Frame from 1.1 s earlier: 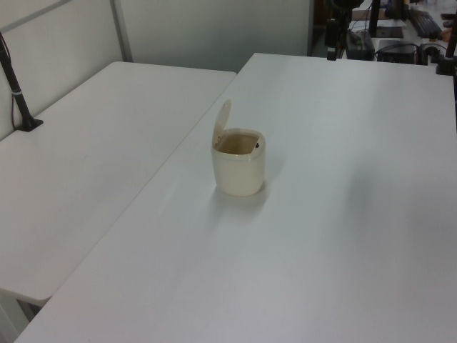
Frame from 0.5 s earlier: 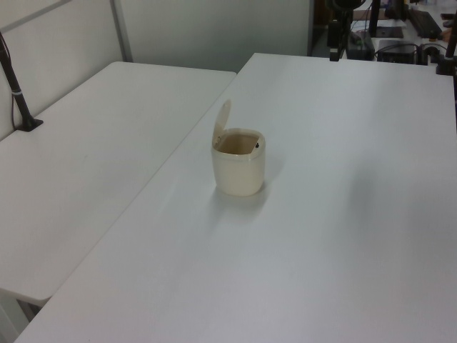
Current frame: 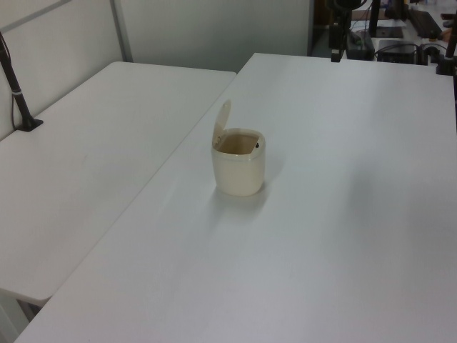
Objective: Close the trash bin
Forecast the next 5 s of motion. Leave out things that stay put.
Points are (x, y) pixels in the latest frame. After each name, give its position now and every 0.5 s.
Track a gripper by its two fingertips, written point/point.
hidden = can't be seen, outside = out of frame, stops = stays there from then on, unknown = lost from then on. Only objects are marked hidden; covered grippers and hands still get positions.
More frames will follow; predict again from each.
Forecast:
cream trash bin lid: (222, 123) (222, 123) (222, 123) (222, 123) (222, 123) (222, 123) (228, 127) (234, 135) (237, 141) stops
gripper: (341, 50)/(336, 62) (339, 59)/(338, 59) (317, 64)/(317, 64) (258, 65)/(258, 66) (219, 81)/(219, 81) (209, 92)/(209, 92) (230, 112)/(230, 112) (252, 129)/(252, 130) (254, 142)/(254, 142) (253, 130)/(253, 130) (298, 85)/(298, 85)

